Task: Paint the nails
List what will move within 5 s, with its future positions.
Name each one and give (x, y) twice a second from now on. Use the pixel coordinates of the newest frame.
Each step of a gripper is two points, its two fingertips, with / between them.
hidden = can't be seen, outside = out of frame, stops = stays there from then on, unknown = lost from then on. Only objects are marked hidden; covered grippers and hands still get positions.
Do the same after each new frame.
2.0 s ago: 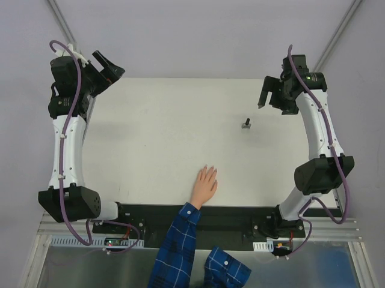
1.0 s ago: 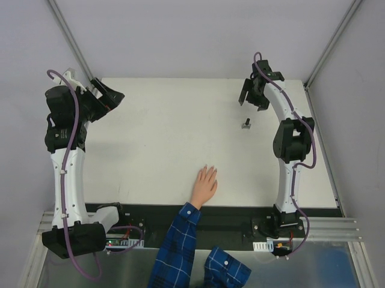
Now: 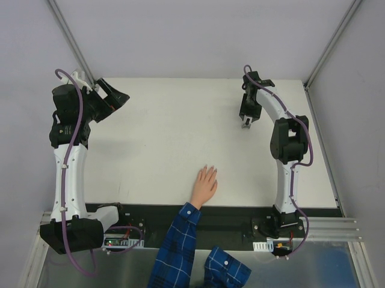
nail polish bottle with black cap: (247, 124) (247, 124) (247, 124) (246, 124) (243, 127) (232, 131) (221, 129) (217, 122) (217, 121) (221, 121) (223, 124)
robot's left gripper: (113, 107)/(129, 96) (115, 106)/(130, 96) (118, 110)/(132, 100) (119, 113)/(134, 103) (128, 114)/(140, 106) (183, 118)/(194, 126) (209, 119)/(213, 128) (214, 122)/(216, 128) (217, 120)/(218, 126) (218, 121)/(221, 129) (222, 120)/(224, 128)
robot's right gripper: (245, 120)/(252, 121) (246, 119)/(253, 120) (247, 119)/(252, 120) (245, 121)/(250, 122) (245, 122)/(246, 122) (238, 126)/(240, 126) (225, 125)/(227, 126) (221, 118)/(223, 119) (221, 117)/(223, 118) (226, 116)/(228, 117) (226, 119)/(228, 120)

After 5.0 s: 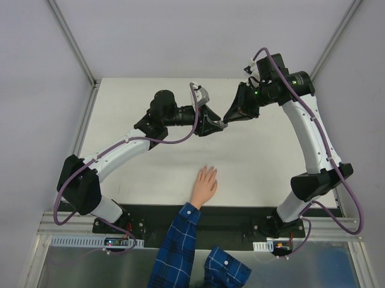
nail polish bottle with black cap: (223, 124) (223, 124) (223, 124) (222, 123) (218, 121) (213, 120) (209, 119) (203, 108) (201, 105) (201, 108) (203, 111)
robot's left gripper: (222, 120)/(224, 128) (224, 123)/(226, 130) (226, 124)/(227, 128) (224, 125)/(225, 128) (222, 122)/(223, 125) (220, 119)/(222, 121) (214, 121)/(214, 123) (206, 105)/(208, 107) (205, 104)/(207, 106) (207, 108)/(209, 110) (208, 114)/(208, 116)
robot's right gripper: (226, 119)/(228, 120) (226, 119)/(228, 120) (226, 119)/(228, 120) (220, 118)/(235, 122) (219, 110)/(226, 111) (216, 110)/(218, 111) (207, 115)/(208, 114) (207, 98)/(222, 100) (200, 93)/(209, 95) (202, 101)/(203, 101) (201, 108)/(202, 105)

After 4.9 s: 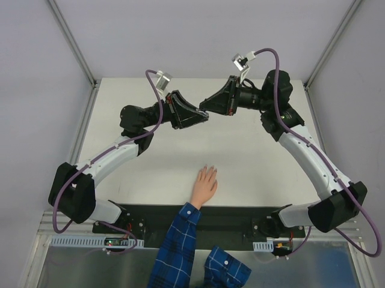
nail polish bottle with black cap: (203, 112) (202, 106) (202, 104) (200, 106) (196, 107) (196, 107) (198, 108) (192, 110) (193, 110) (197, 105) (199, 108)
robot's left gripper: (208, 114)/(207, 115) (209, 107)/(210, 109) (206, 106)/(208, 108) (205, 109)/(208, 111) (203, 114)/(203, 116) (204, 114)/(205, 116) (202, 109)/(204, 111) (198, 112)/(199, 114) (196, 113)/(197, 115) (203, 103)/(205, 106) (203, 109)/(205, 111)
robot's right gripper: (200, 106)/(200, 105) (197, 102)/(212, 102) (199, 97)/(210, 99) (199, 101)/(201, 101) (194, 108)/(194, 107) (196, 100)/(208, 100) (196, 99)/(202, 100) (190, 103)/(191, 103) (190, 100)/(197, 98) (197, 97)/(206, 97) (201, 102)/(201, 102)

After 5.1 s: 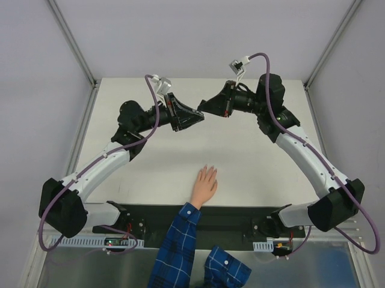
nail polish bottle with black cap: (199, 111) (194, 110) (190, 103) (189, 103) (190, 108) (192, 111) (192, 103) (192, 104) (192, 103) (193, 98) (194, 98)
robot's left gripper: (202, 113)/(203, 115) (199, 113)/(199, 116) (194, 105)/(196, 107) (195, 104)/(197, 107) (199, 113)/(199, 116) (196, 112)/(198, 115) (197, 103)/(199, 106) (198, 105)/(200, 107) (200, 112)/(200, 115) (198, 99)/(200, 102) (201, 96)/(203, 99)
robot's right gripper: (199, 107)/(199, 107) (199, 106)/(202, 103) (191, 89)/(202, 88) (187, 96)/(189, 96) (186, 107)/(186, 104) (194, 99)/(207, 97) (191, 95)/(201, 96) (189, 95)/(191, 95) (189, 102)/(187, 98) (189, 94)/(200, 92) (191, 91)/(199, 90)

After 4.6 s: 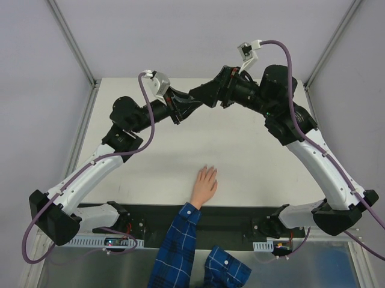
robot's left gripper: (200, 97)/(202, 100) (202, 96)/(204, 99) (201, 102)/(201, 105) (197, 107)/(198, 110) (198, 99)/(199, 102) (199, 94)/(201, 97) (198, 97)/(198, 99) (193, 98)/(194, 101) (195, 92)/(197, 95) (196, 93)/(198, 95) (200, 100)/(201, 103)
robot's right gripper: (190, 91)/(202, 89) (194, 90)/(196, 90) (190, 95)/(191, 94) (190, 95)/(197, 92) (190, 90)/(199, 88) (193, 88)/(194, 88) (191, 91)/(190, 89) (193, 85)/(199, 84) (190, 82)/(198, 83) (192, 84)/(193, 84) (194, 90)/(194, 88)

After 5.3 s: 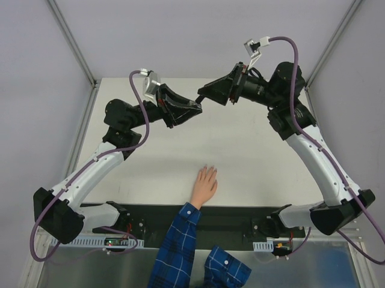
nail polish bottle with black cap: (196, 104) (195, 97) (195, 98) (194, 100) (191, 102) (189, 99) (192, 102) (194, 101) (194, 99) (194, 99) (191, 102)
robot's left gripper: (201, 105)/(202, 108) (201, 97)/(202, 101) (203, 102)/(204, 105) (199, 106)/(199, 109) (196, 104)/(197, 107) (194, 99)/(195, 102) (197, 103)/(198, 106) (200, 107)/(199, 110) (198, 99)/(200, 101) (198, 99)/(200, 102) (196, 104)/(197, 108)
robot's right gripper: (198, 90)/(204, 86) (194, 93)/(203, 91) (193, 92)/(195, 92) (188, 98)/(188, 96) (196, 93)/(205, 87) (191, 92)/(198, 90) (192, 97)/(192, 96) (193, 105)/(192, 95) (191, 90)/(199, 87) (191, 88)/(192, 88) (187, 94)/(186, 92)

